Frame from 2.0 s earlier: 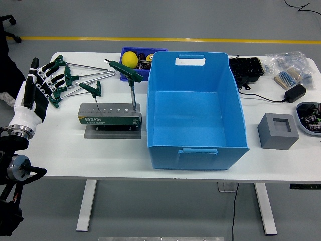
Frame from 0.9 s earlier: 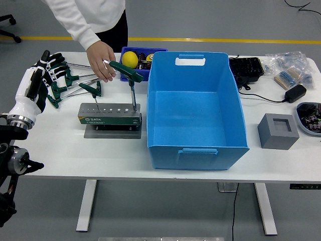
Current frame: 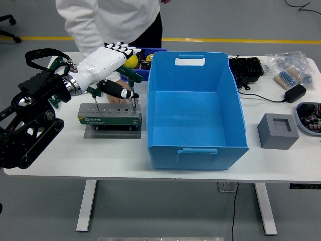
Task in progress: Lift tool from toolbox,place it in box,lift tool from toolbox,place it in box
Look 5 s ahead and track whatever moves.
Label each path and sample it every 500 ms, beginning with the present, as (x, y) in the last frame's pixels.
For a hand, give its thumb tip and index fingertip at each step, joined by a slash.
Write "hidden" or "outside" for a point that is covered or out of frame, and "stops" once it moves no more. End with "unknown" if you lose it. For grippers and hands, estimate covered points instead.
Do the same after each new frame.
large green T-handle hex key: (129, 83) (130, 83) (130, 83) (129, 83) (131, 83) (130, 83) (135, 77) (152, 56) (187, 47) (204, 96) (194, 123)
small green T-handle hex key: (93, 94) (93, 94) (93, 94) (93, 94) (93, 95) (93, 95) (98, 96) stops
grey and green metal tool rack: (111, 120) (111, 120) (111, 120) (111, 120) (111, 121) (111, 122) (115, 123) stops
white and black robot hand: (138, 96)/(142, 51) (135, 97)/(140, 55) (136, 96)/(139, 69) (135, 94)/(130, 68) (138, 90)/(128, 67) (141, 86)/(127, 66) (145, 74)/(133, 54) (165, 50)/(150, 27) (204, 39)/(183, 15) (221, 92)/(207, 70) (222, 108)/(221, 89)
human hand, white sleeve on the left: (131, 95)/(126, 106) (141, 106)/(129, 108) (138, 102)/(128, 108) (138, 102)/(128, 108) (137, 102)/(129, 108) (137, 104)/(130, 109) (136, 105)/(133, 110) (140, 105)/(139, 110) (144, 96)/(140, 102) (153, 64)/(146, 73) (108, 43)/(104, 47)
human hand, white sleeve on the right: (162, 2)/(166, 3) (160, 2)/(162, 4) (157, 3)/(160, 4) (156, 2)/(158, 4) (155, 2)/(157, 3) (155, 2)/(157, 4) (155, 2)/(157, 4) (155, 3)/(157, 4) outside outside (156, 2)/(160, 5)

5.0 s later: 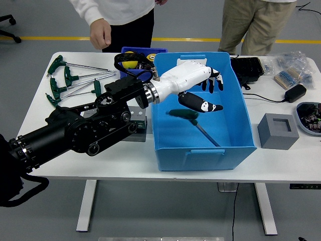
large green T-handle hex key: (194, 123) (176, 134) (176, 134) (178, 130) stops
small green T-handle hex key: (100, 96) (100, 96) (100, 96) (100, 96) (100, 96) (100, 96) (100, 96) (100, 96) (100, 97) (101, 106) (101, 117)
grey and green metal tool rack: (116, 123) (116, 123) (116, 123) (116, 123) (116, 123) (116, 123) (116, 123) (116, 123) (116, 123) (117, 132) (119, 143)
white and black robot hand: (222, 108)/(221, 89) (219, 105)/(224, 75) (192, 88)/(194, 59) (181, 87)/(181, 59) (176, 83)/(176, 55) (173, 84)/(173, 55) (171, 84)/(170, 56) (168, 82)/(166, 55) (165, 80)/(163, 54) (163, 81)/(160, 54) (161, 81)/(159, 54)
human hand, white sleeve on the left: (108, 43)/(104, 47) (84, 49)/(79, 61) (77, 23)/(77, 33) (82, 37)/(78, 46) (91, 58)/(86, 68) (88, 59)/(82, 69) (90, 59)/(83, 69) (86, 52)/(78, 61) (57, 27)/(52, 33) (20, 18)/(16, 21) (5, 34)/(1, 37)
human hand, white sleeve on the right: (156, 2)/(160, 5) (152, 1)/(155, 3) (139, 5)/(142, 8) (137, 5)/(140, 8) (134, 2)/(135, 4) (132, 3)/(135, 5) (131, 4)/(134, 6) (131, 4)/(134, 6) outside (109, 2)/(111, 3) outside
human hand, navy sleeve on the left: outside (196, 4)/(191, 7) (184, 44)/(177, 49) (196, 52)/(188, 55) (143, 70)/(135, 71) (150, 39)/(142, 43) outside outside (138, 85)/(132, 86) (121, 118)/(114, 116) (122, 129)/(115, 127)
human hand, navy sleeve on the right: outside (283, 21)/(282, 26) outside (250, 12)/(252, 16) (245, 12)/(243, 15) (249, 13)/(248, 17) (261, 5)/(261, 12) outside (248, 3)/(251, 5) outside outside

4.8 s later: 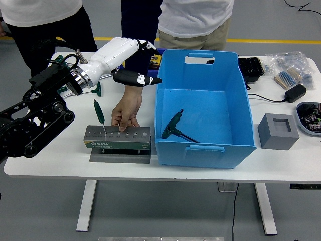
small green T-handle hex key: (101, 117) (101, 116) (112, 96) (99, 94) (90, 92) stops
grey and green metal tool rack: (118, 144) (119, 143) (129, 122) (115, 120) (106, 119) stops
white and black robot hand: (161, 81)/(159, 54) (160, 81)/(158, 55) (160, 83)/(157, 57) (157, 85)/(155, 58) (154, 86)/(153, 59) (151, 86)/(149, 60) (147, 86)/(145, 61) (143, 86)/(141, 62) (129, 88)/(126, 64) (117, 88)/(112, 66) (112, 88)/(106, 65)
human hand, white sleeve on the left: (5, 34)/(1, 37) outside (7, 45)/(3, 46) (5, 36)/(1, 37) (6, 32)/(2, 33) (9, 34)/(5, 36) (11, 33)/(8, 36) (15, 29)/(12, 31) (9, 26)/(6, 27) (48, 50)/(45, 56) (109, 86)/(105, 98)
human hand, navy sleeve on the left: (122, 130)/(115, 127) (122, 129)/(115, 126) (132, 108)/(125, 106) (118, 107)/(111, 104) (113, 92)/(111, 93) (146, 48)/(146, 53) (189, 8)/(184, 11) (205, 2)/(196, 6) outside outside outside
human hand, navy sleeve on the right: outside outside outside outside outside (246, 17)/(244, 20) (249, 27)/(248, 32) (251, 24)/(250, 30) (247, 10)/(247, 15) outside outside

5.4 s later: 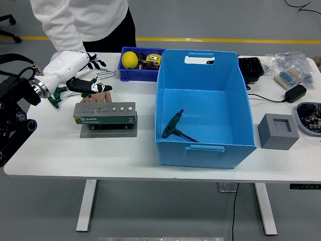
small green T-handle hex key: (89, 93) (90, 96) (90, 95) (91, 96) (92, 96) (91, 98) (92, 98) stops
white and black robot hand: (111, 88)/(105, 66) (109, 88)/(102, 66) (109, 90)/(102, 69) (111, 92)/(105, 70) (112, 102)/(108, 79) (105, 109)/(100, 89) (105, 116)/(97, 100) (103, 119)/(94, 104) (104, 121)/(92, 108) (103, 121)/(90, 107) (102, 116)/(90, 105)

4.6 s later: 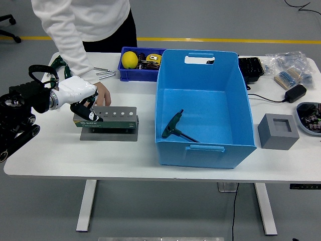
small green T-handle hex key: (90, 102) (91, 100) (95, 95) (101, 84) (139, 79) (174, 94) (186, 127) (192, 139) (202, 134) stops
grey and green metal tool rack: (107, 124) (108, 125) (111, 126) (115, 126) (114, 124) stops
white and black robot hand: (103, 120)/(90, 107) (101, 115)/(90, 105) (105, 107)/(92, 99) (113, 93)/(97, 83) (153, 87)/(134, 76) (189, 102)/(170, 93) (204, 120)/(197, 105) (197, 98)/(197, 73) (138, 50)/(142, 32) (67, 39)/(84, 40) (56, 60)/(77, 63)
human hand, white sleeve on the left: (109, 105)/(100, 109) (110, 106)/(102, 110) (111, 105)/(104, 110) (111, 104)/(107, 109) (110, 98)/(104, 106) (80, 72)/(72, 80) outside outside outside outside outside
human hand, white sleeve on the right: outside outside outside outside outside outside outside (92, 3)/(97, 5) (39, 6)/(44, 7) outside outside

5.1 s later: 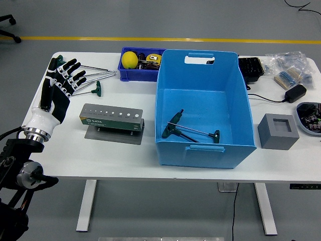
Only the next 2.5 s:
white and black robot hand: (54, 59)/(76, 61) (46, 56)/(70, 57) (44, 60)/(69, 62) (37, 58)/(62, 59) (30, 56)/(56, 57) (26, 55)/(52, 56)

